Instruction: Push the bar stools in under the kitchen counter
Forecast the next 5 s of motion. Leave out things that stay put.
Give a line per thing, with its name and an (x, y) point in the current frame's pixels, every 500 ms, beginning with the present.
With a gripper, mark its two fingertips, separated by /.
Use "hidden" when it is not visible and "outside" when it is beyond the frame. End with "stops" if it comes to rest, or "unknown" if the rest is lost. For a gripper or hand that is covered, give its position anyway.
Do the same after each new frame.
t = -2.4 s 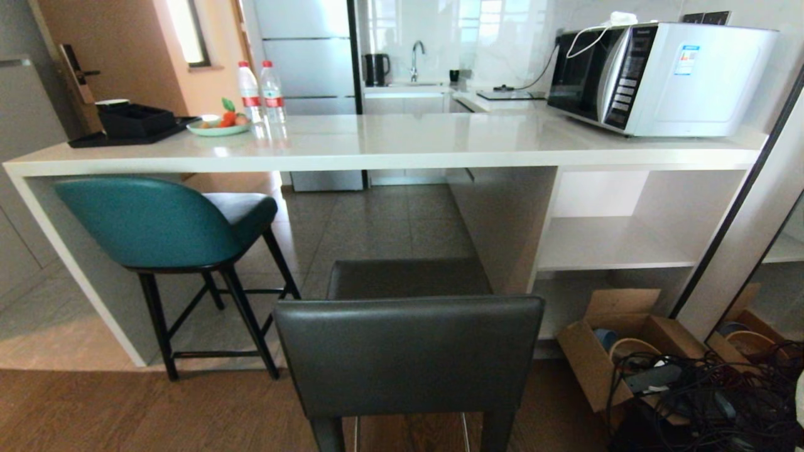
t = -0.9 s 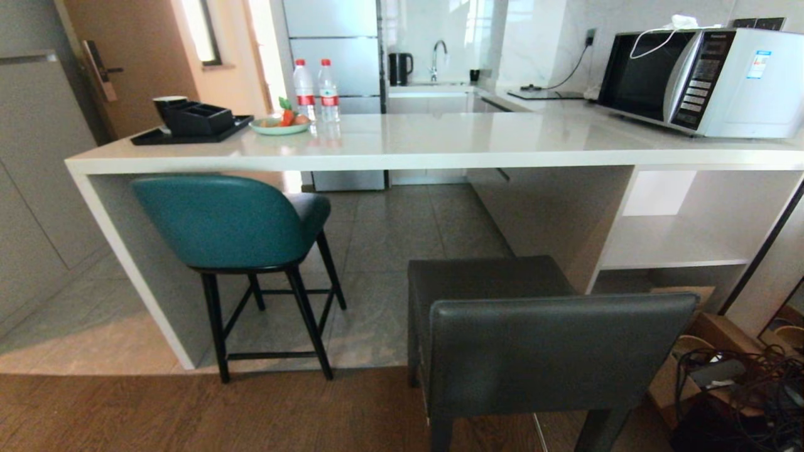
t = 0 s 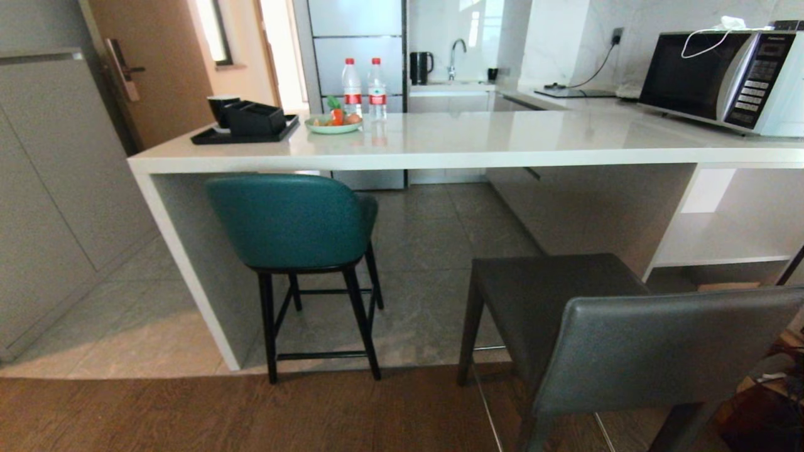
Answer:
teal bar stool with black legs: (298, 250) (330, 250) (360, 250) (381, 250) stops

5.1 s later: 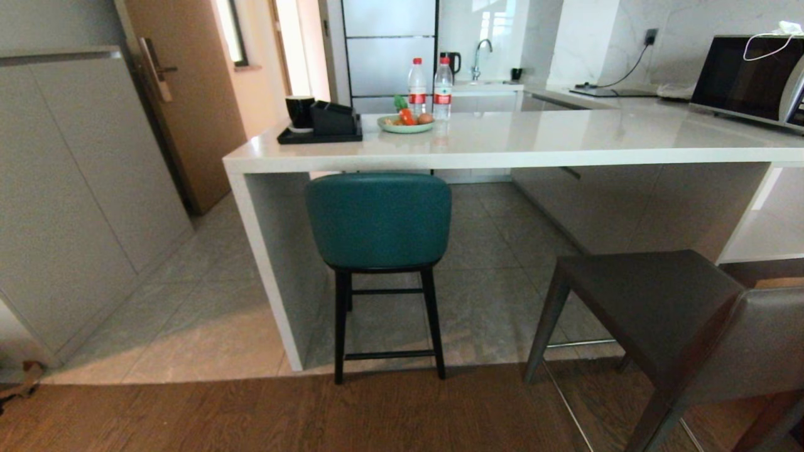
teal bar stool with black legs: (381, 250) (381, 251) (381, 262) (380, 286) (379, 314) (377, 336) (377, 344) stops
robot's left gripper: outside outside outside outside outside outside outside outside (23, 383)/(25, 383) (187, 331)/(189, 331) (221, 317)/(223, 317)
robot's right gripper: outside outside outside outside outside outside outside outside outside (691, 335)/(693, 334) (616, 334)/(618, 334)

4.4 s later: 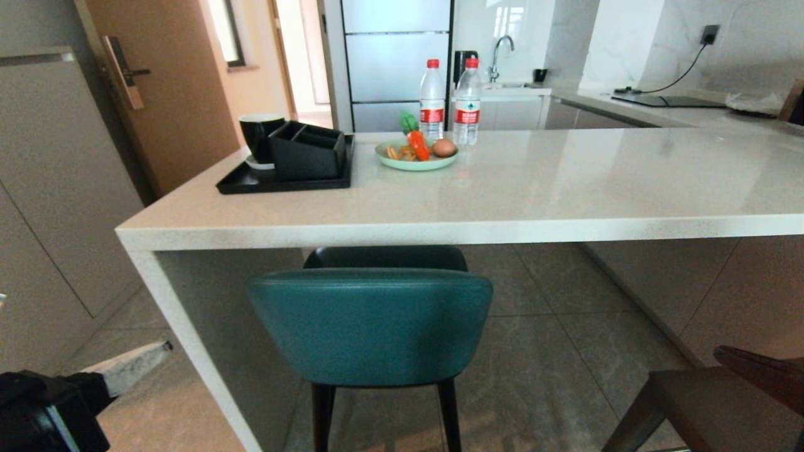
teal bar stool with black legs: (377, 344) (377, 344) (377, 344) (377, 344) (377, 344) (377, 344) (376, 340) (374, 322) (371, 302) stops
robot's left gripper: (167, 335)/(169, 335) (216, 313)/(218, 313) (232, 326)/(234, 326) (245, 321)/(247, 321) (252, 318)/(253, 319) (252, 324)/(254, 324) (251, 323)/(253, 323) (249, 321)/(251, 322) (249, 322)/(251, 322) (243, 290)/(245, 290) (246, 259)/(248, 259)
robot's right gripper: (716, 340)/(718, 339) (628, 335)/(629, 334) (572, 311)/(574, 311) (547, 334)/(549, 334) (537, 330)/(538, 330) (539, 346)/(540, 345) (540, 344)/(542, 344) (538, 343)/(540, 342) (539, 344)/(541, 344) (548, 310)/(550, 310) (534, 258)/(536, 257)

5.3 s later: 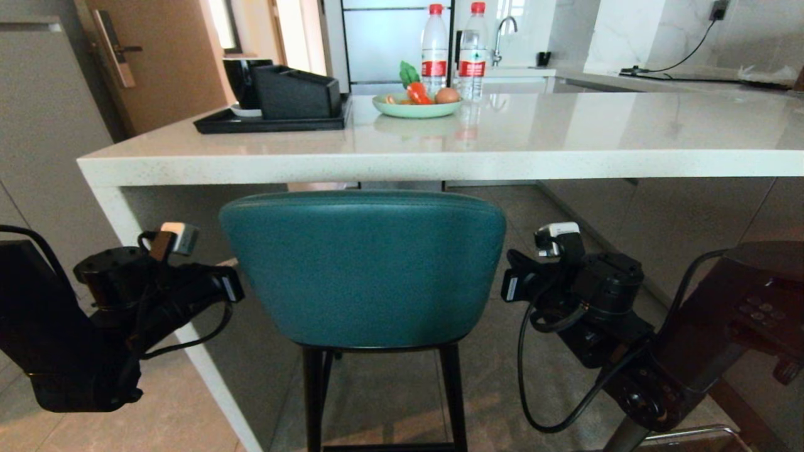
teal bar stool with black legs: (371, 300) (371, 300) (360, 302) (359, 304) (363, 308) (371, 299) (377, 287) (378, 280) stops
robot's left gripper: (250, 250)/(251, 250) (249, 246)/(250, 246) (257, 250)/(258, 251) (263, 252)/(265, 253) (267, 266)/(268, 266) (265, 265)/(267, 265) (266, 261)/(267, 262) (264, 260)/(265, 261) (263, 258)/(265, 258) (227, 239)/(228, 239) (234, 230)/(236, 230)
robot's right gripper: (513, 245)/(515, 244) (504, 232)/(505, 232) (480, 241)/(482, 241) (478, 241)/(479, 241) (483, 242)/(484, 242) (482, 246)/(484, 245) (482, 244)/(484, 243) (527, 228)/(529, 228) (522, 182)/(523, 181) (497, 180)/(499, 180) (483, 191)/(485, 191)

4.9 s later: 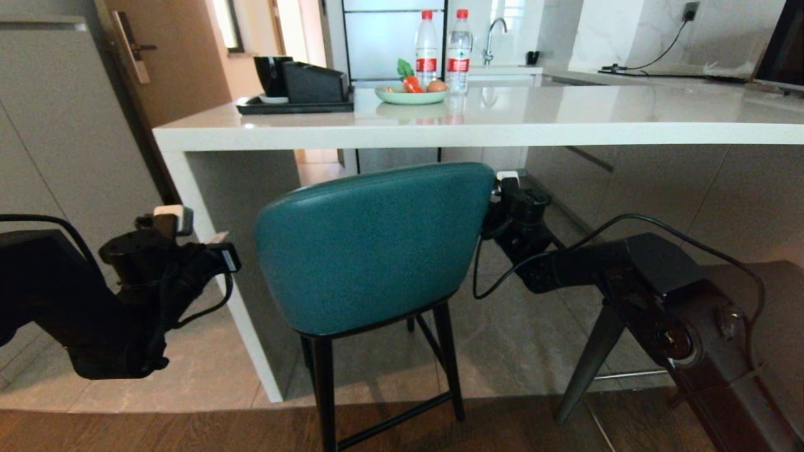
teal bar stool with black legs: (378, 280) (378, 280) (378, 281) (374, 285) (371, 290) (370, 295) (369, 299) (368, 302) (368, 303) (369, 300) (369, 291)
robot's left gripper: (228, 229)/(230, 229) (257, 227)/(259, 227) (252, 235)/(253, 235) (254, 239)/(256, 239) (253, 239)/(255, 239) (242, 239)/(244, 239) (249, 239)/(251, 239) (250, 236)/(252, 236) (251, 237)/(252, 237) (252, 234)/(254, 235) (254, 230)/(256, 230)
robot's right gripper: (482, 190)/(484, 190) (483, 190)/(485, 189) (475, 187)/(476, 187) (462, 180)/(463, 180) (468, 198)/(470, 198) (480, 190)/(482, 190) (479, 198)/(480, 197) (477, 204)/(479, 204) (479, 210)/(480, 210) (485, 210)/(487, 210) (500, 204)/(501, 204)

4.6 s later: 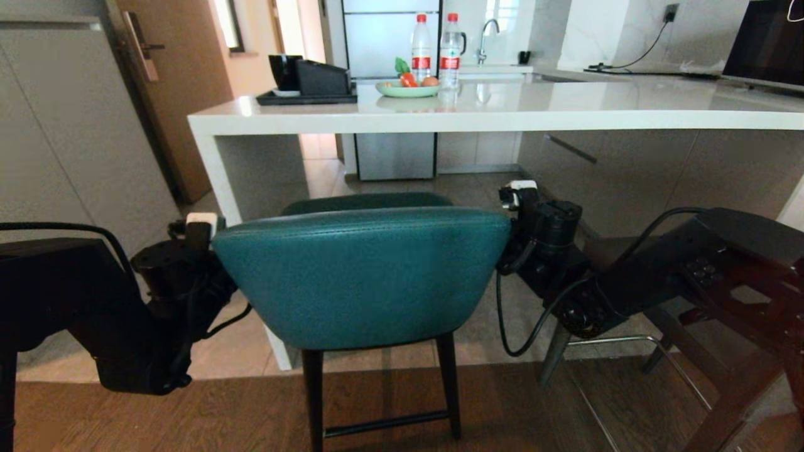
teal bar stool with black legs: (369, 299) (369, 289) (367, 291) (364, 294) (361, 298) (356, 309) (350, 319) (346, 329) (345, 338) stops
robot's left gripper: (253, 233)/(255, 233) (254, 229)/(256, 229) (254, 229)/(255, 229) (253, 233)/(255, 233) (251, 234)/(253, 234) (250, 234)/(252, 234) (245, 245)/(246, 245) (243, 264)/(245, 264) (247, 255)/(248, 255) stops
robot's right gripper: (489, 208)/(490, 208) (500, 204)/(501, 204) (500, 203)/(501, 203) (476, 214)/(477, 214) (465, 226)/(467, 226) (461, 238)/(462, 238) (459, 236)/(460, 236) (468, 243)/(470, 243) (467, 251)/(468, 250) (467, 264)/(469, 264) (471, 259)/(472, 259)

